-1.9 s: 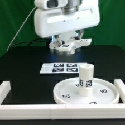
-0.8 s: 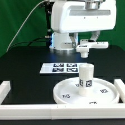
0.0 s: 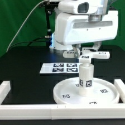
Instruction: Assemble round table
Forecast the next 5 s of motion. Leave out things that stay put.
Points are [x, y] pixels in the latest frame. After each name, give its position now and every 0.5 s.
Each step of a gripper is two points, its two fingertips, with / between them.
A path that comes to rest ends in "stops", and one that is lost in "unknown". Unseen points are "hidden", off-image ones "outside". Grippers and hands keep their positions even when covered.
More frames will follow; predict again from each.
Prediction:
white cross-shaped table base: [86, 55] [86, 61] [85, 62] [85, 62] [86, 63] stops
gripper: [80, 58]/[92, 56] [80, 64]/[91, 62] [79, 65]/[90, 62] [79, 65]/[90, 62] [77, 64]/[92, 64] [79, 63]/[94, 65] [83, 63]/[92, 66] [82, 62]/[94, 67] [79, 55]/[98, 57] [76, 56]/[99, 56] [80, 59]/[100, 56]

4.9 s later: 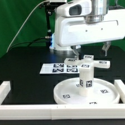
white cross-shaped table base: [87, 63] [87, 63] [85, 63] [82, 63] [81, 63] [81, 63] [81, 63] [81, 63] [81, 63] [81, 63] [83, 63]
white round tabletop with leg: [87, 89] [87, 89] [86, 89] [83, 89] [81, 89] [81, 89] [81, 89] [81, 89] [81, 89] [81, 89] [82, 89]
gripper: [80, 59]/[101, 56] [81, 62]/[96, 57] [82, 63]/[92, 60] [87, 60]/[88, 60] [87, 61]/[87, 61] [77, 58]/[88, 55] [73, 61]/[91, 57] [71, 60]/[93, 59] [70, 61]/[91, 63] [74, 64]/[89, 65] [76, 64]/[89, 66]

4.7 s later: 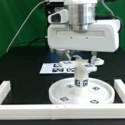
white cross-shaped table base: [82, 63] [83, 64] [87, 63] stops
white round tabletop with leg: [82, 89] [83, 89] [87, 89] stops
gripper: [75, 64]/[89, 65] [79, 63]/[88, 66] [86, 63]/[89, 67] [85, 56]/[91, 60] [82, 54]/[96, 56] [78, 56]/[100, 54] [77, 57]/[99, 54] [76, 64]/[98, 62] [80, 65]/[95, 64] [80, 64]/[94, 65] [84, 63]/[91, 66]

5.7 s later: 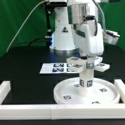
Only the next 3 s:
gripper: [84, 62]/[90, 67] [81, 57]/[99, 59] [75, 60]/[98, 58] [77, 61]/[99, 59] [79, 64]/[98, 63] [81, 63]/[95, 64] [83, 63]/[91, 66]

